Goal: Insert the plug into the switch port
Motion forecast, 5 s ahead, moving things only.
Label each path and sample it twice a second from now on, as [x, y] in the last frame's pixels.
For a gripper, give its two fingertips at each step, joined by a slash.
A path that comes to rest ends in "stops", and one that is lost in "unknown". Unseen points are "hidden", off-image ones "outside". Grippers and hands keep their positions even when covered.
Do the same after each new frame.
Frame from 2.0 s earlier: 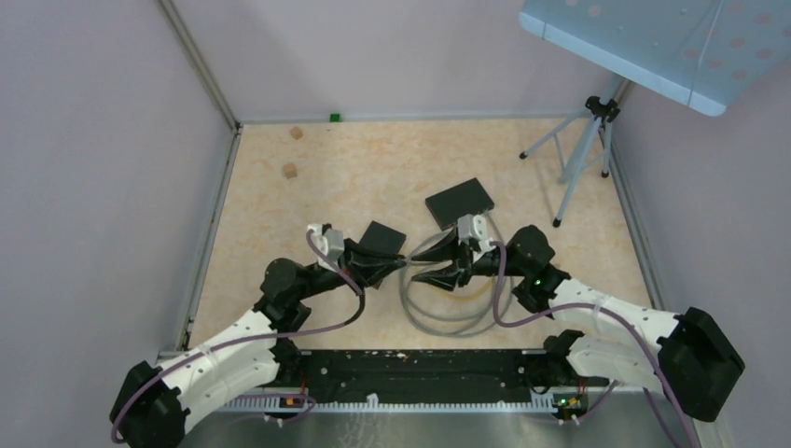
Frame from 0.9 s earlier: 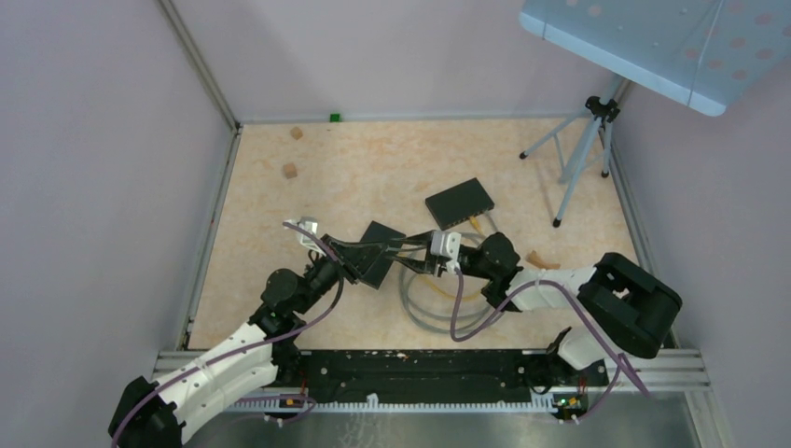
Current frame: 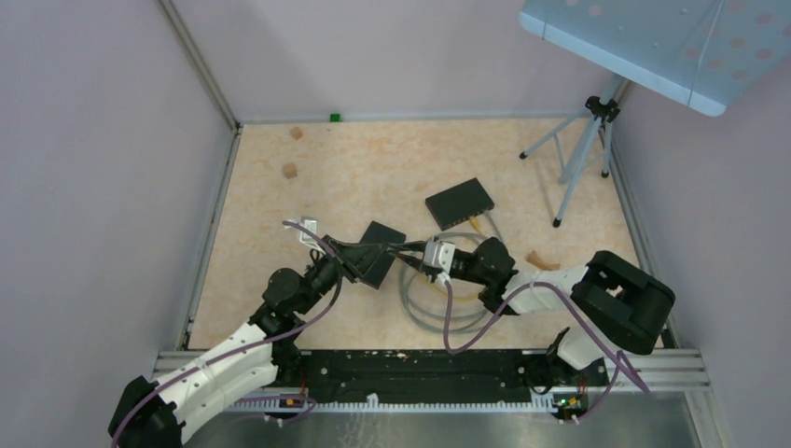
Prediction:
robot's left gripper: [384, 242]/[384, 243] [363, 236]/[375, 240] [353, 245]/[366, 247] [347, 258]/[361, 257] [353, 255]/[367, 257] [343, 224]/[363, 238] [360, 215]/[375, 236] [378, 238]/[385, 258] [387, 226]/[396, 263] [463, 253]/[448, 291] [478, 277]/[468, 293]
robot's right gripper: [384, 248]/[385, 244] [384, 255]/[385, 251] [387, 276]/[388, 273] [393, 286]/[394, 284] [393, 284]/[394, 282] [410, 246]/[411, 244] [429, 251]/[430, 249] [436, 283]/[435, 281] [441, 316]/[440, 314] [448, 321]/[447, 319] [449, 325]/[448, 323]

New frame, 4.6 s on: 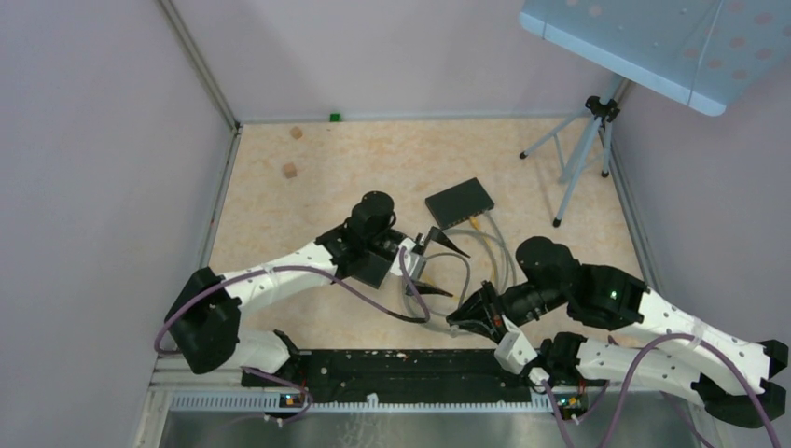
grey network cable with plug: [459, 280] [457, 288] [455, 297] [460, 284] [459, 282] [459, 284] [461, 287] [468, 296] stops
robot's left gripper: [469, 259]/[453, 294] [475, 281]/[468, 292] [467, 290]/[467, 290] [442, 230]/[442, 230] [411, 213]/[411, 213] [410, 221]/[410, 221] [400, 231]/[419, 250] [376, 227]/[385, 282] [414, 252]/[408, 302] [412, 259]/[406, 302] [409, 276]/[408, 282]
robot's right gripper: [448, 324]/[447, 322] [450, 325]/[449, 323] [466, 332]/[449, 302] [469, 263]/[494, 222] [421, 208]/[454, 203] [398, 202]/[421, 202] [407, 211]/[409, 210] [419, 287]/[419, 285] [423, 302]/[422, 300] [420, 291]/[420, 289] [421, 292]/[420, 290]

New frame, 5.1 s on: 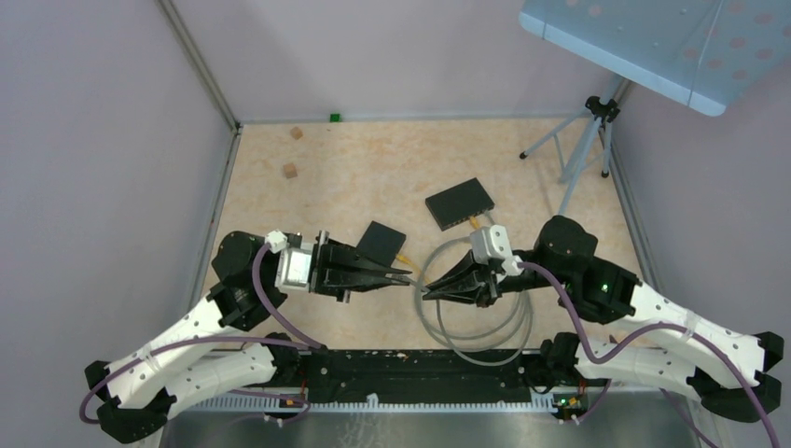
grey network cable with plug: [471, 298] [467, 299] [467, 298] [467, 295] [465, 291] [462, 286] [451, 288] [453, 284] stops
robot's left gripper: [409, 278]/[409, 278] [413, 292]/[413, 292] [412, 303]/[412, 303] [399, 258]/[391, 312] [407, 240]/[408, 290] [408, 221]/[416, 267] [426, 222]/[434, 267] [422, 221]/[431, 258] [368, 209]/[395, 227] [362, 216]/[389, 233] [363, 218]/[390, 236]
robot's right gripper: [421, 293]/[421, 290] [417, 305]/[412, 285] [407, 301]/[406, 299] [418, 273]/[418, 271] [421, 249]/[421, 247] [427, 232]/[428, 230] [427, 229]/[427, 227] [432, 220]/[433, 218] [455, 207]/[472, 208] [472, 215]/[479, 220] [464, 217]/[472, 224]

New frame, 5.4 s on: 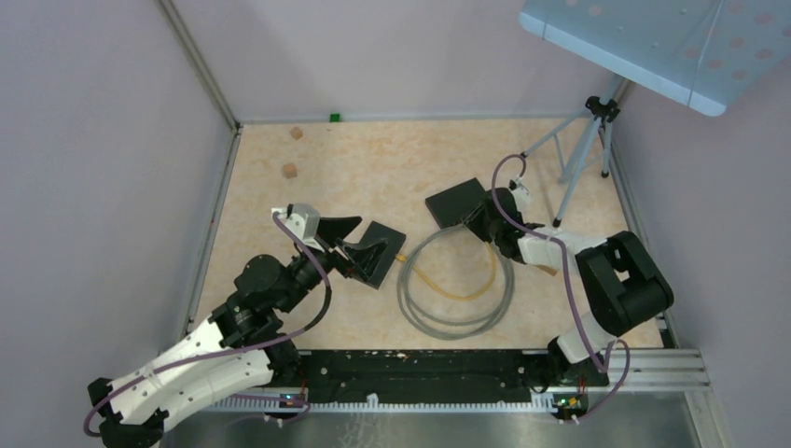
robot's left gripper: [363, 218]/[390, 237] [361, 220]/[389, 239] [358, 220]/[386, 239] [364, 220]/[393, 242] [362, 221]/[391, 243] [359, 223]/[388, 244] [356, 224]/[386, 245] [356, 224]/[386, 245] [359, 225]/[389, 246] [346, 221]/[376, 243] [349, 201]/[371, 249]
robot's right gripper: [464, 218]/[470, 223] [464, 220]/[466, 222] [465, 214]/[466, 215] [452, 209]/[461, 219] [423, 232]/[434, 242] [421, 227]/[429, 235] [419, 225]/[427, 234] [424, 222]/[433, 234] [436, 228]/[440, 234] [448, 217]/[449, 218] [424, 211]/[425, 209]

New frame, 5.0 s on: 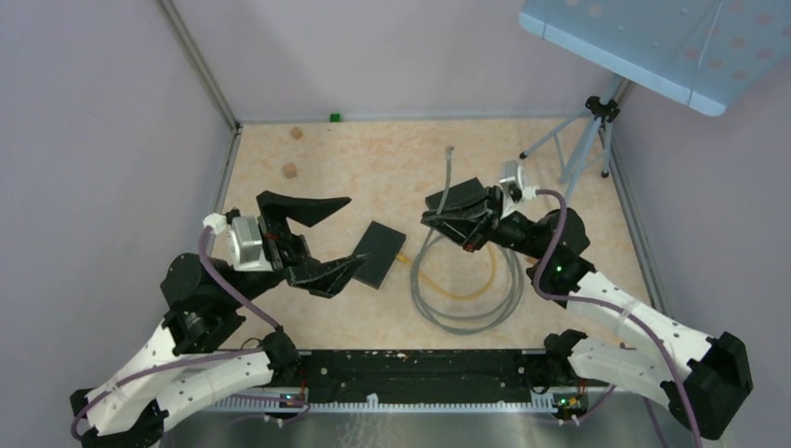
grey network cable with plug: [465, 271] [464, 277] [463, 279] [461, 280] [461, 283] [460, 286] [459, 291] [457, 290] [455, 287] [452, 281] [452, 276]
robot's left gripper: [352, 199]/[374, 247] [406, 191]/[419, 242] [415, 229]/[409, 281] [418, 242]/[413, 276] [414, 258]/[409, 282] [407, 283]/[407, 283] [405, 297]/[405, 297] [405, 298]/[405, 298] [406, 266]/[384, 330] [396, 251]/[384, 316] [395, 256]/[383, 320]
robot's right gripper: [422, 216]/[422, 214] [407, 258]/[407, 256] [400, 262]/[400, 259] [398, 270]/[397, 267] [399, 281]/[399, 279] [404, 296]/[399, 282] [408, 296]/[399, 279] [403, 316]/[394, 300] [392, 278]/[391, 275] [374, 272]/[374, 269] [372, 278]/[373, 276]

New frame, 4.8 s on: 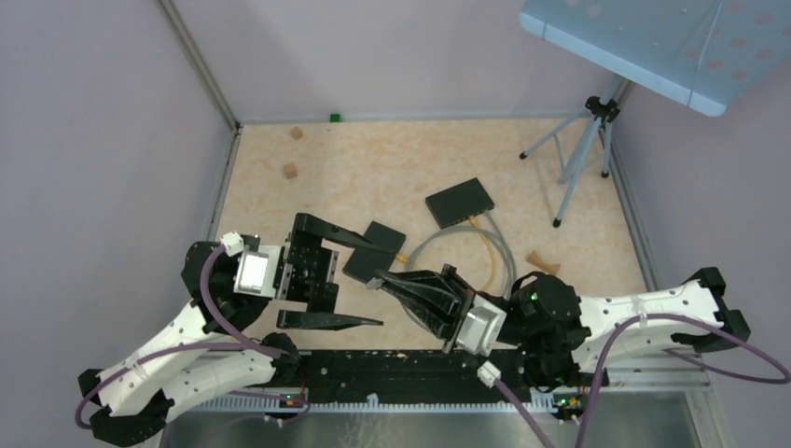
grey network cable with plug: [452, 277] [451, 272] [451, 274] [452, 273] [452, 268] [455, 274] [455, 288] [460, 295] stops
robot's left gripper: [396, 252]/[384, 317] [386, 262]/[373, 327] [383, 264]/[371, 329] [378, 250]/[372, 315] [369, 228]/[372, 279] [344, 236]/[347, 297] [388, 246]/[374, 312] [406, 290]/[377, 336] [405, 300]/[378, 338] [404, 306]/[386, 331] [398, 315]/[395, 318]
robot's right gripper: [374, 277]/[375, 275] [371, 276]/[372, 275] [374, 271]/[375, 270] [378, 269]/[379, 268] [379, 243]/[380, 243] [419, 211]/[421, 209] [392, 306]/[392, 303] [400, 326]/[399, 324] [398, 312]/[397, 309] [393, 310]/[392, 307] [389, 311]/[388, 309]

